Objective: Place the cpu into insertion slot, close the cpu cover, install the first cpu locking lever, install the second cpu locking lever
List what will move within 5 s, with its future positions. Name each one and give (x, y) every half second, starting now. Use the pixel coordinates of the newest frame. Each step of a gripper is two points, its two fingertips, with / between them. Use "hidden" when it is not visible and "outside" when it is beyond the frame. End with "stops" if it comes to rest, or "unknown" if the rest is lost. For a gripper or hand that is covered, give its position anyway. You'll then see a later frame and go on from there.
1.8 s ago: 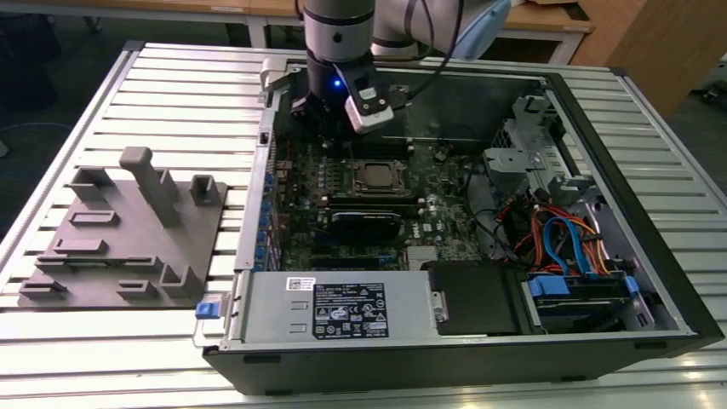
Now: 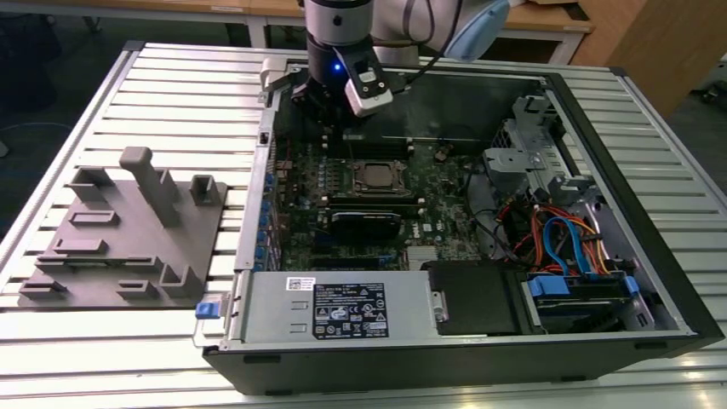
metal cpu locking lever: (351, 151) (351, 151) (351, 151) (351, 151) (351, 151) (351, 151) (351, 151) (352, 150) (356, 149) (367, 150) (374, 151)
gripper: (338, 149)/(338, 149) (338, 149)/(338, 149) (338, 148)/(338, 148) (338, 148)/(338, 148) (338, 146)/(338, 146) (339, 145)/(339, 145) (340, 144)/(340, 144) (342, 143)/(342, 143) (347, 143)/(347, 143) stops

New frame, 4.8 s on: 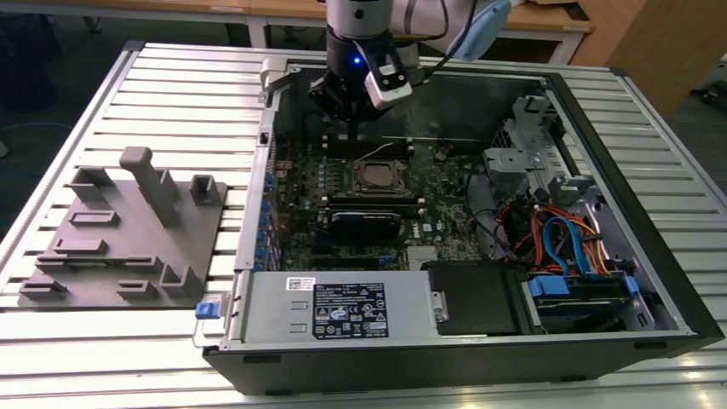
gripper: (352, 143)/(352, 143) (352, 143)/(352, 143) (352, 143)/(352, 143) (353, 143)/(353, 143) (354, 142)/(354, 142) (355, 141)/(354, 141) (356, 143)/(356, 143) (357, 147)/(357, 147) (361, 148)/(360, 148) (365, 149)/(364, 149) (367, 150)/(367, 150)

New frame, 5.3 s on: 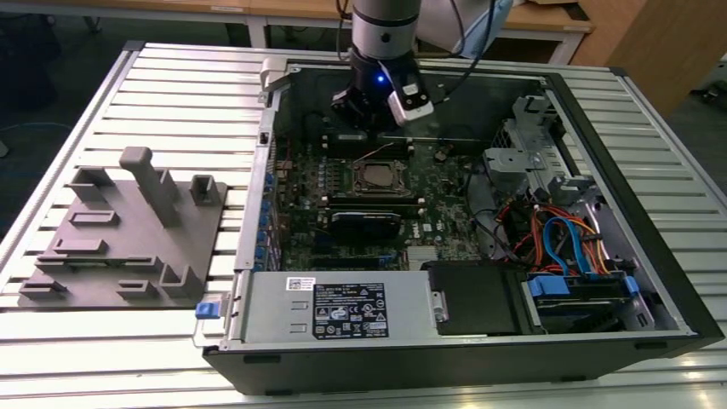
gripper: (369, 151)/(369, 151) (371, 152)/(371, 152) (373, 152)/(373, 152) (373, 152)/(373, 152) (374, 152)/(374, 152) (374, 153)/(374, 153) (376, 154)/(376, 154) (378, 154)/(378, 154) stops

